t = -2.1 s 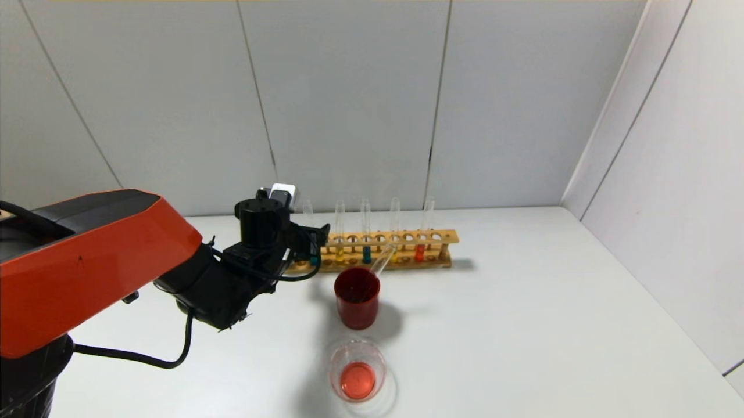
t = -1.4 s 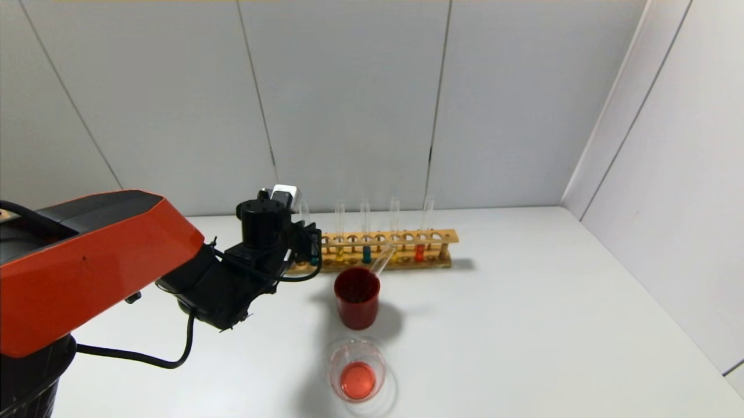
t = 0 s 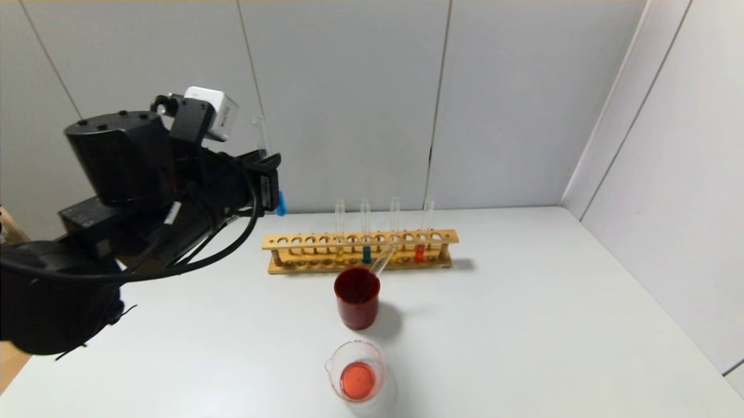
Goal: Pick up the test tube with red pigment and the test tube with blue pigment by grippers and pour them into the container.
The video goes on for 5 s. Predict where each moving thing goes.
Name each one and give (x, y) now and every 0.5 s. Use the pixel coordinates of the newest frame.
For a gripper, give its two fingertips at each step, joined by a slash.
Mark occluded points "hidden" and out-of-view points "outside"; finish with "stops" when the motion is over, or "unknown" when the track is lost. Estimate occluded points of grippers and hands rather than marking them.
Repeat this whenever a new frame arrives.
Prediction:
test tube with blue pigment: (270, 166) (214, 238) (231, 300) (254, 345) (274, 341) (285, 337) (291, 335) (296, 333) (301, 331) stops
robot's left gripper: (266, 159)/(275, 161) (212, 232)/(222, 236) (225, 304)/(234, 311) (264, 334)/(270, 343) (291, 328)/(294, 339) (304, 330)/(305, 340) (308, 332)/(308, 342) (304, 333)/(303, 343) (311, 334)/(310, 344) (314, 339)/(311, 349) (316, 339)/(313, 349)

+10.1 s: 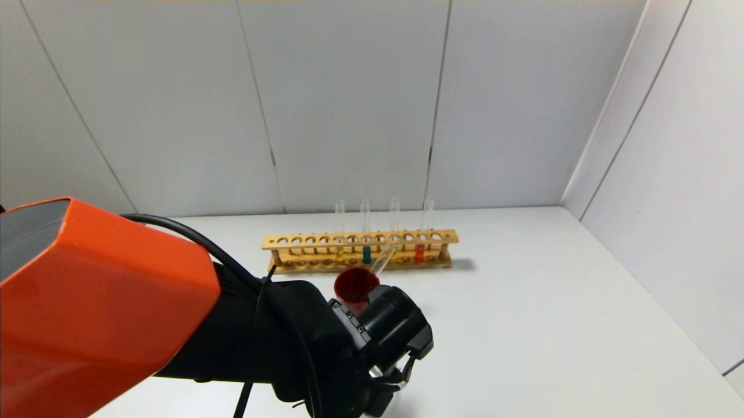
robot's left gripper: (319, 329)/(313, 337) (318, 324)/(311, 332) (323, 322)/(317, 330) (324, 318)/(317, 326) (323, 312)/(316, 320) (324, 309)/(317, 316) (321, 303)/(314, 311) (301, 333)/(301, 346) (340, 324)/(348, 333) (350, 246)/(359, 249) (355, 224)/(364, 225)

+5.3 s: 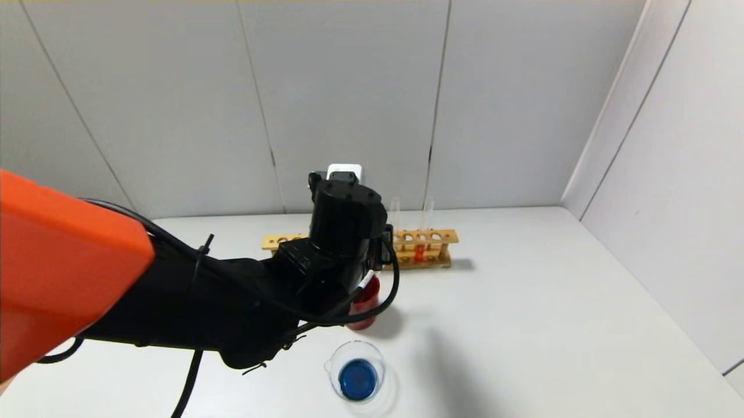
robot's left gripper: (360, 223)/(369, 223) (353, 234)/(361, 234) (350, 243)/(367, 245) (333, 236)/(384, 241) (263, 173)/(337, 179) outside/(98, 187) outside outside outside stops

